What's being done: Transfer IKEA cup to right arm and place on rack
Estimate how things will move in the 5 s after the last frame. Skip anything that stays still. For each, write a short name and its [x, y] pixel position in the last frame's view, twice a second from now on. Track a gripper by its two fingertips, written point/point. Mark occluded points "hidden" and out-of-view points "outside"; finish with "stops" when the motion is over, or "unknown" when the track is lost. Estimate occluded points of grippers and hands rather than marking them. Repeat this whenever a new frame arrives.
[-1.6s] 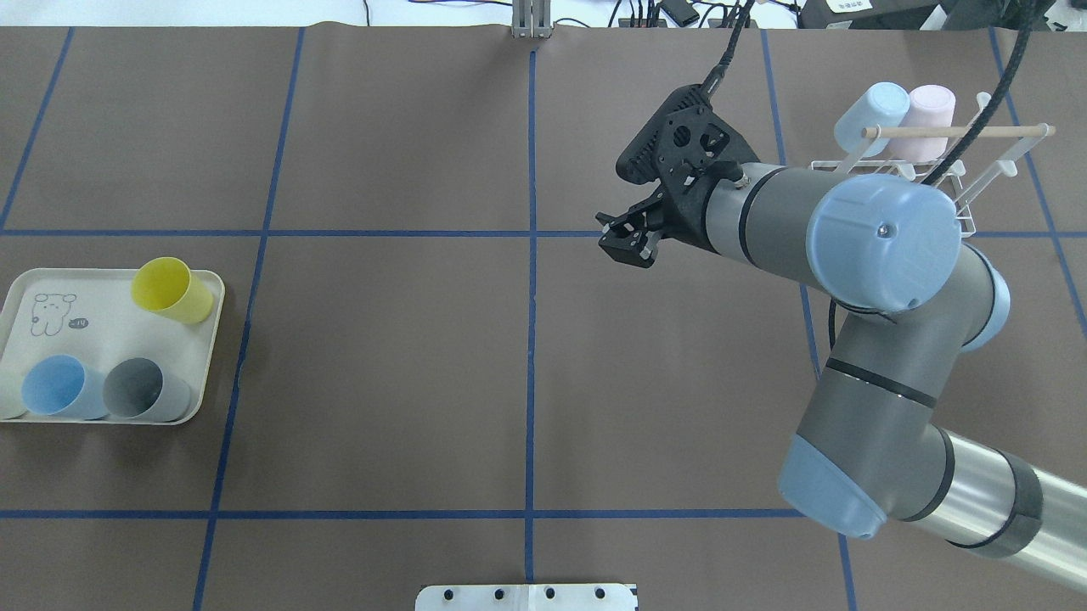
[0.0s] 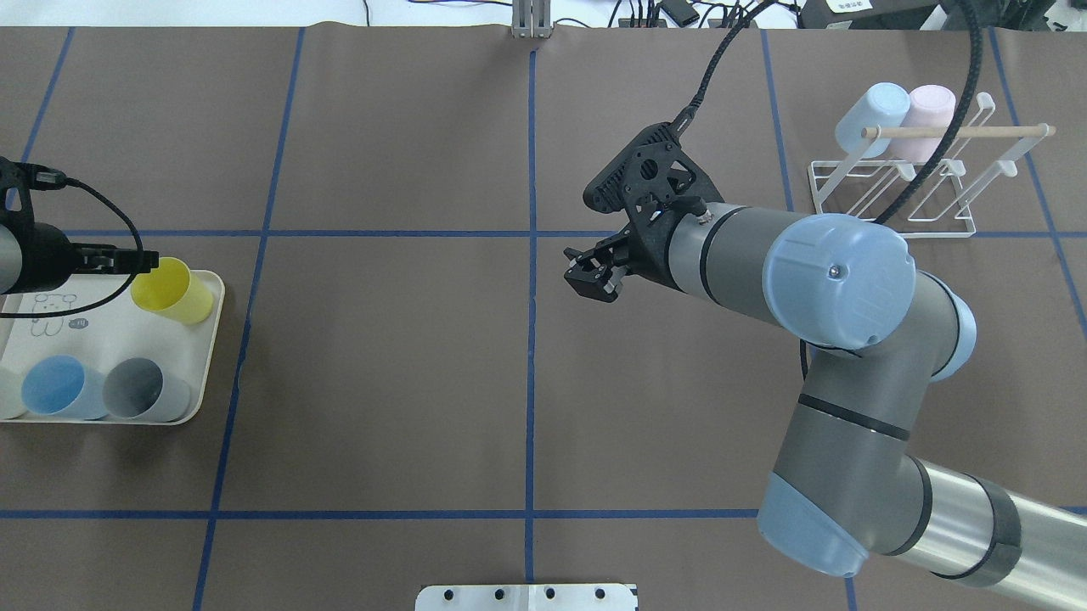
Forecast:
yellow cup: [173, 290] [173, 290] [173, 290] [173, 290] [171, 277] [186, 235] [234, 193] [402, 195] [456, 220] [485, 252] [496, 272]
robot's left gripper: [123, 256]/[180, 262] [150, 267]/[176, 271] [162, 276]/[184, 280] [169, 285]/[171, 285] [166, 276]/[168, 277] [146, 228]/[147, 228] [230, 180]/[231, 179] [367, 197]/[368, 196] [430, 230]/[431, 229] [449, 264]/[450, 263] [464, 282]/[465, 281]
robot's right gripper: [572, 254]/[626, 198] [572, 255]/[625, 199] [572, 257]/[626, 201] [571, 259]/[625, 203] [567, 264]/[620, 207] [533, 270]/[586, 211] [510, 291]/[556, 229] [507, 308]/[543, 235] [499, 321]/[530, 244] stops

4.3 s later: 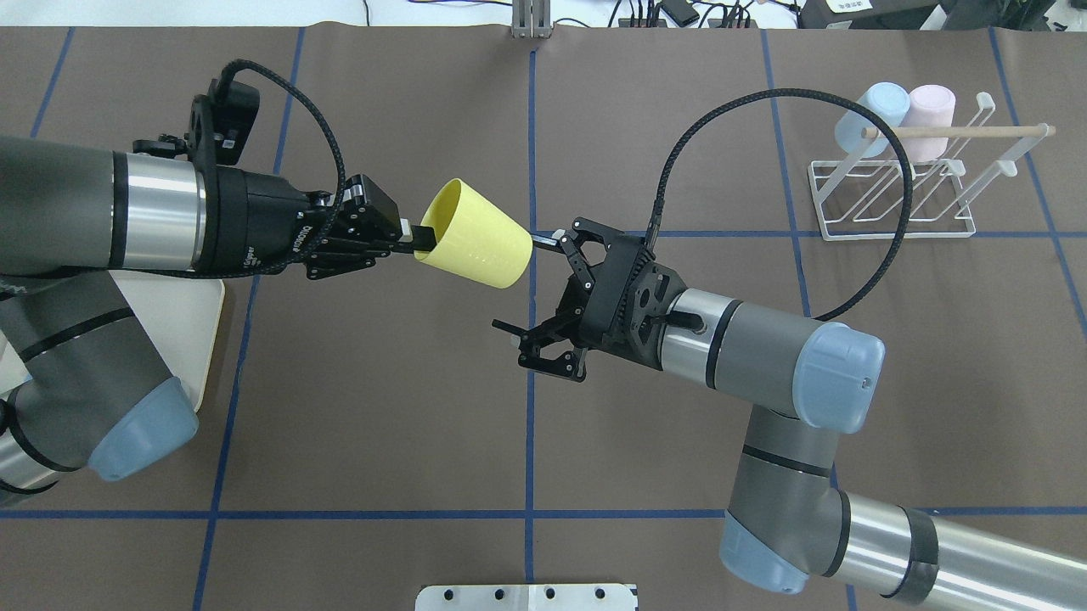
yellow cup: [474, 234] [495, 269] [498, 275] [498, 270] [498, 266] [504, 255] [560, 211] [650, 144] [739, 79] [841, 58] [942, 38]
robot's left gripper: [440, 247]/[441, 246] [461, 278]/[462, 278] [465, 282]/[466, 281] [465, 282]/[466, 282] [465, 283]/[466, 282] [434, 273]/[464, 249] [343, 244]/[389, 223] [190, 197]/[244, 205] [41, 171]/[95, 198] [18, 174]/[71, 202] [17, 174]/[70, 202]
robot's right gripper: [496, 320]/[528, 243] [495, 320]/[527, 242] [496, 319]/[527, 241] [495, 313]/[524, 243] [496, 304]/[520, 247] [502, 296]/[525, 241] [534, 260]/[560, 207] [624, 194]/[648, 139] [789, 99]/[799, 34] [983, 39]/outside [1085, 8]/outside

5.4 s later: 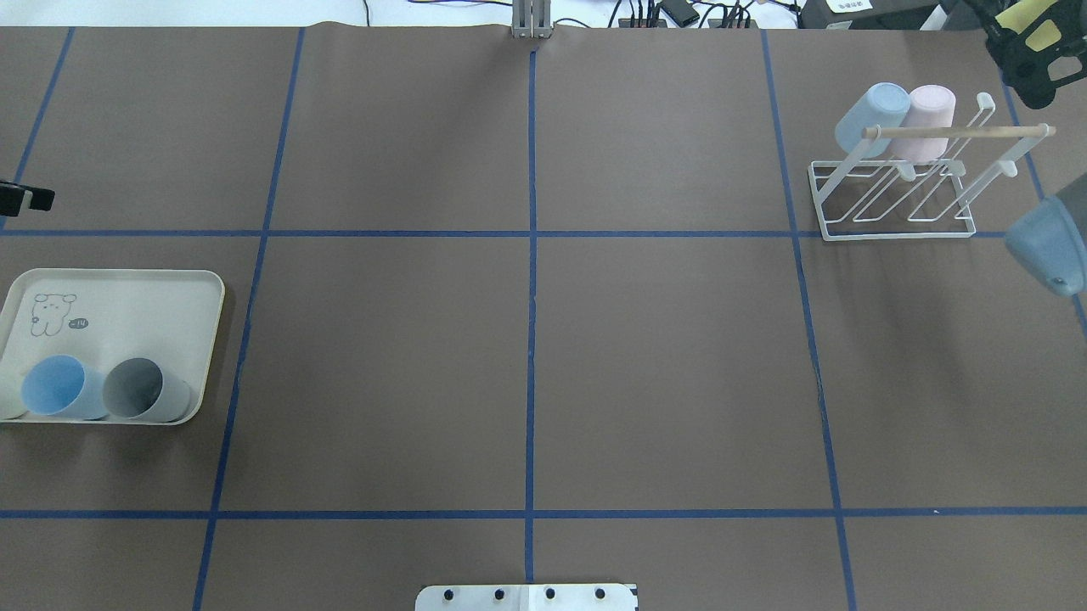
yellow cup: [1026, 20] [1024, 36] [1014, 59] [1006, 73] [997, 87] [990, 96] [983, 105] [976, 114] stops
robot's right gripper: [1083, 22]/outside [1084, 40]/[1049, 1] [1064, 56]/[1031, 20] [1055, 67]/[1023, 31] [1048, 78]/[1014, 44] [1043, 84]/[1009, 51] [1040, 85]/[1005, 52] [1043, 86]/[1000, 46] [1039, 75]/[991, 28] [1016, 42]/outside [941, 97]/[948, 17]

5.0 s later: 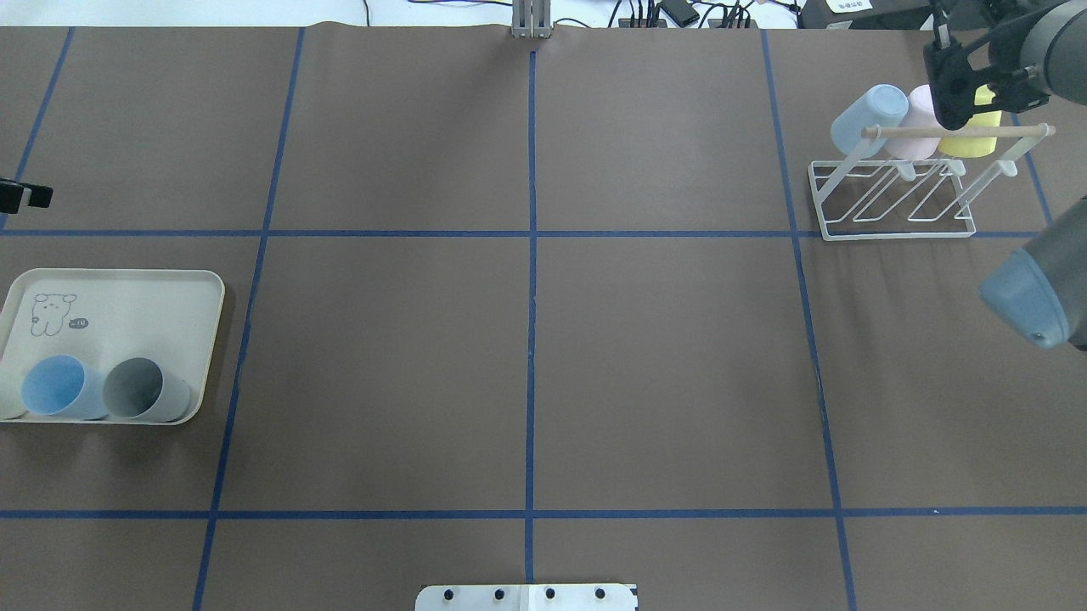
white cup: [5, 392] [5, 392] [5, 392] [5, 392] [5, 392] [5, 392] [3, 385] hidden hidden [37, 154] [240, 162]
robot's left gripper: [11, 173]/[66, 200] outside/[33, 226] outside outside outside outside/[5, 380] outside outside outside outside [175, 145]/[176, 144]
robot's right gripper: [944, 95]/[949, 15] [809, 185]/[847, 116] [710, 252]/[755, 197] [704, 261]/[749, 207] [705, 265]/[750, 211] [707, 261]/[753, 207] [705, 260]/[750, 205] [691, 261]/[735, 205] [639, 282]/[679, 221] [597, 310]/[628, 244] [560, 329]/[591, 258]

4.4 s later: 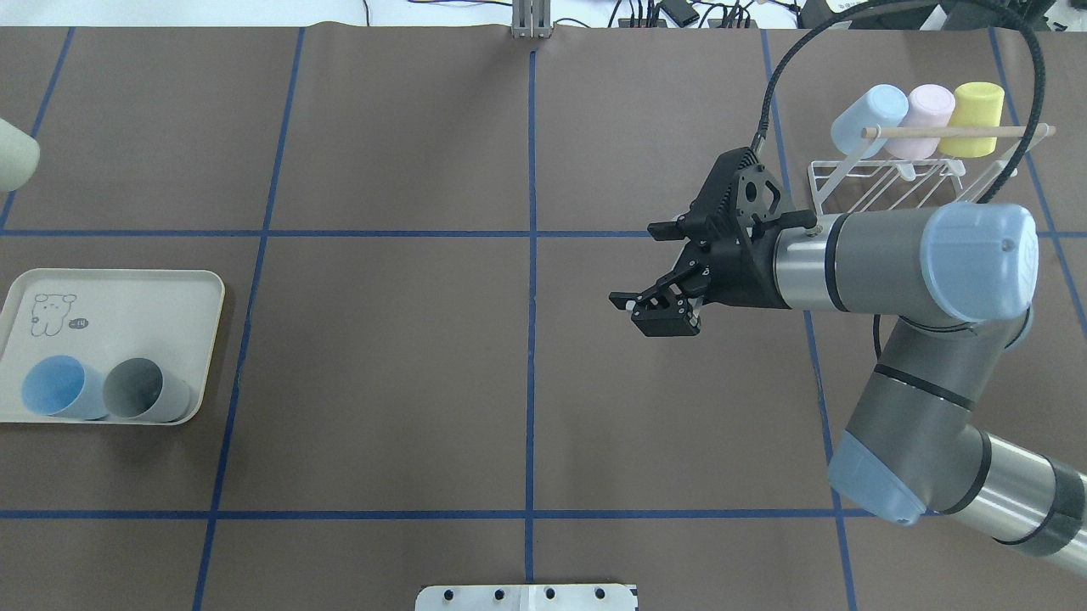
white cup: [3, 153] [206, 161] [401, 180] [452, 206] [491, 253] [502, 270] [507, 279] [508, 280] [510, 275] [522, 259] [565, 206]
robot's left gripper: outside [137, 142]/[137, 141] [360, 190]/[361, 188] [417, 221]/[418, 219] [452, 263]/[453, 262] [469, 283]/[470, 281] [474, 292]/[475, 291] [475, 293]/[476, 292] [467, 294]/[483, 280] [399, 253]/[444, 219] [270, 192]/[323, 179]
robot's right gripper: [604, 305]/[636, 240] [565, 327]/[596, 257] [544, 334]/[573, 258] [523, 334]/[553, 256] [518, 339]/[548, 261] [512, 342]/[542, 262] [509, 340]/[540, 261] [507, 327]/[529, 270] [507, 326]/[529, 269] [530, 289]/[554, 235] [600, 216]/[621, 161]

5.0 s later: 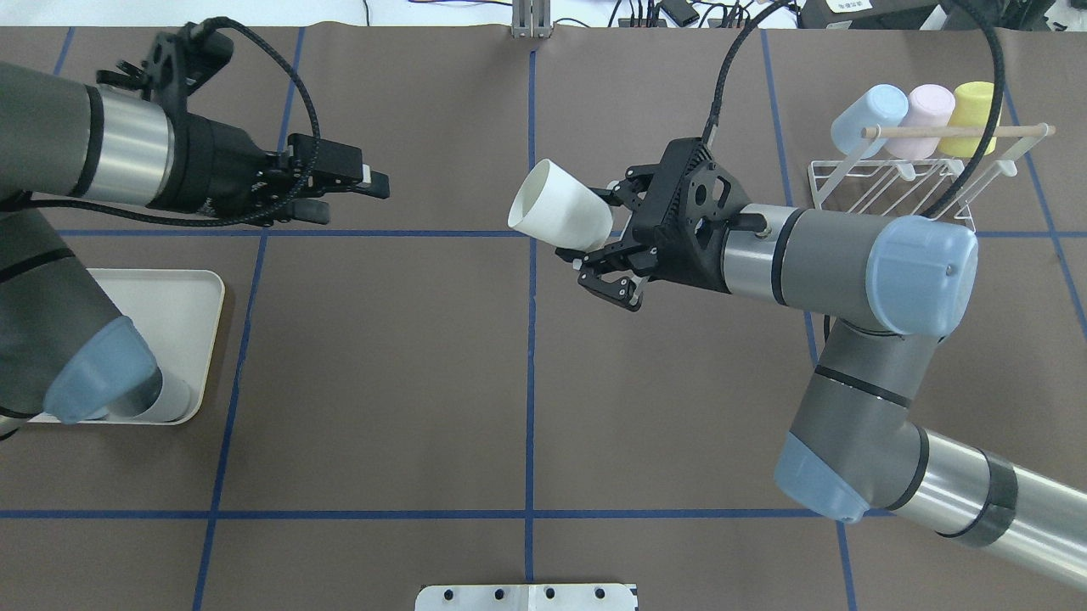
white cup: [560, 209] [727, 119] [906, 107] [1014, 114] [1012, 134] [994, 147] [976, 160] [968, 164] [957, 170] [946, 179] [941, 185]
robot's left gripper: [274, 193]/[328, 179] [84, 155]/[139, 168] outside/[40, 166] stops
robot's right gripper: [597, 218]/[619, 164] [737, 153]/[753, 92] [958, 124]/[952, 64] outside/[1067, 63] [1067, 136]/[1035, 93] [1044, 154]/[1010, 114] [1031, 162]/[997, 124] [1025, 165]/[991, 128] [1012, 165]/[977, 129] [1012, 163]/[972, 123] [1002, 155]/[953, 103]

